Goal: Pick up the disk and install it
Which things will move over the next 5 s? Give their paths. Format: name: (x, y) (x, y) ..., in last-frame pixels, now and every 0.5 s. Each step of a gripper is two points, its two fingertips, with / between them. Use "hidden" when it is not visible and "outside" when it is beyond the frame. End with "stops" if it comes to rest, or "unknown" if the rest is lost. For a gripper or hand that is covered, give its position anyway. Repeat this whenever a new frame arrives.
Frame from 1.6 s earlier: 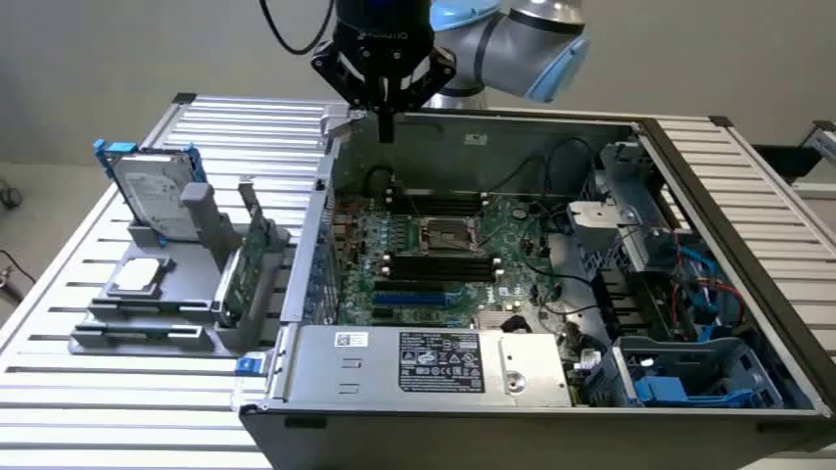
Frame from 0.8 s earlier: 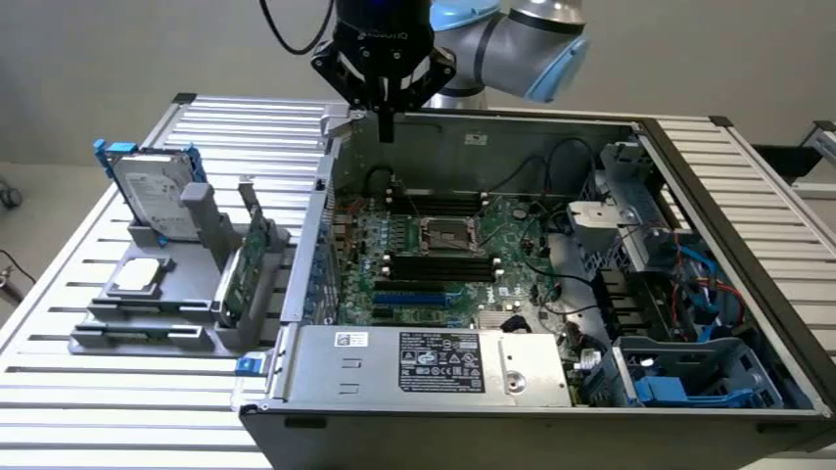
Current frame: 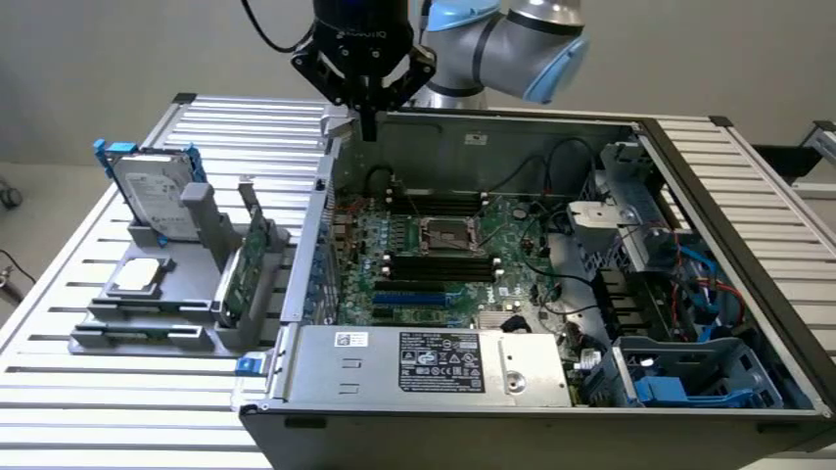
gripper: (373, 143)/(372, 143) (352, 141)/(351, 141) (331, 138)/(330, 138) (310, 135)/(310, 135) (289, 132)/(289, 132) (269, 129)/(269, 129) (249, 126)/(248, 126) (229, 124)/(228, 124) (209, 121)/(208, 121) (189, 119)/(188, 119) (169, 116)/(168, 116)

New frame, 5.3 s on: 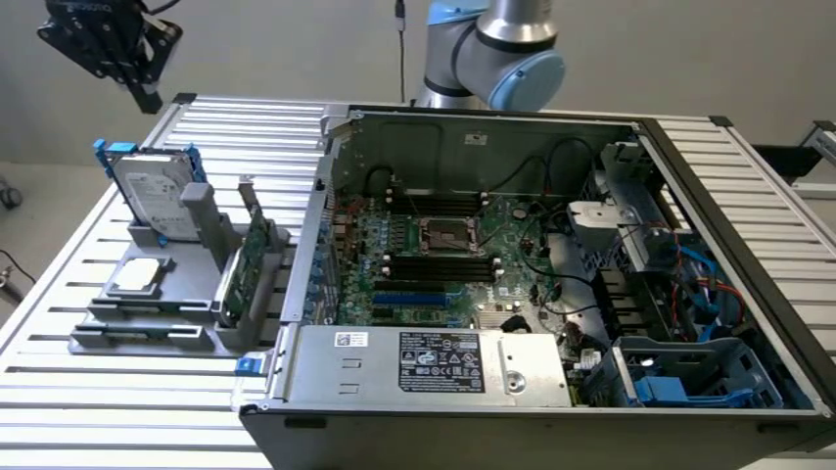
gripper: (157, 115)/(157, 115) (137, 113)/(137, 113) (121, 111)/(120, 111) (117, 110)/(116, 110) (117, 110)/(116, 110) (117, 110)/(116, 110) (117, 112)/(116, 112) (114, 113)/(113, 113) (111, 115)/(110, 115) stops

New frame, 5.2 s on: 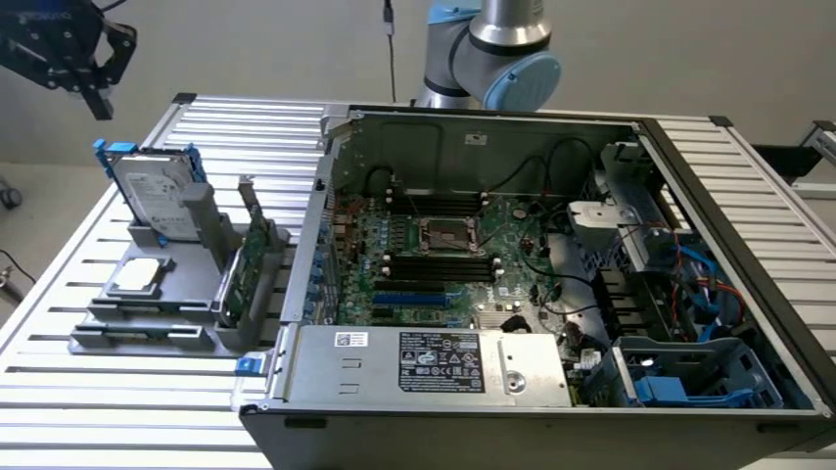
gripper: (109, 121)/(109, 121) (109, 123)/(108, 123) (108, 126)/(108, 126) (107, 127)/(107, 127) (107, 129)/(106, 129) (106, 131)/(105, 131) (105, 132)/(105, 133) (106, 135)/(106, 135) (108, 137)/(108, 138) stops

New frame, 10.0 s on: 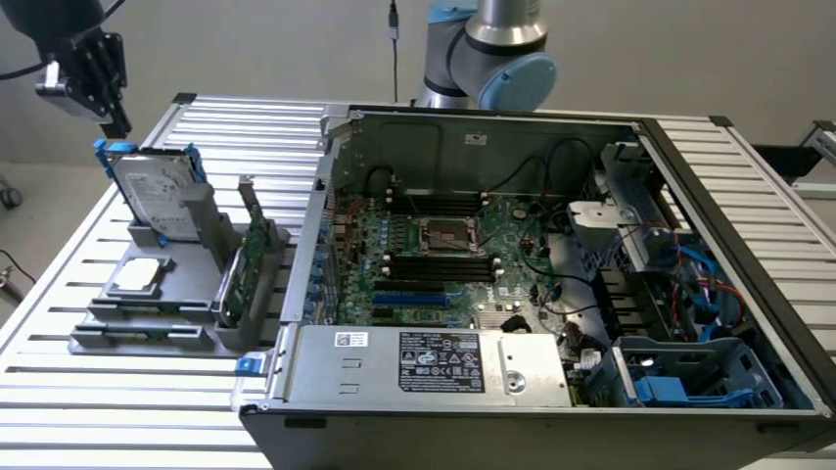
gripper: (125, 136)/(122, 141) (127, 133)/(118, 148) (129, 131)/(116, 154) (131, 138)/(118, 161) (134, 144)/(120, 167) (136, 149)/(124, 173) (140, 154)/(127, 177) (142, 159)/(130, 182) stops

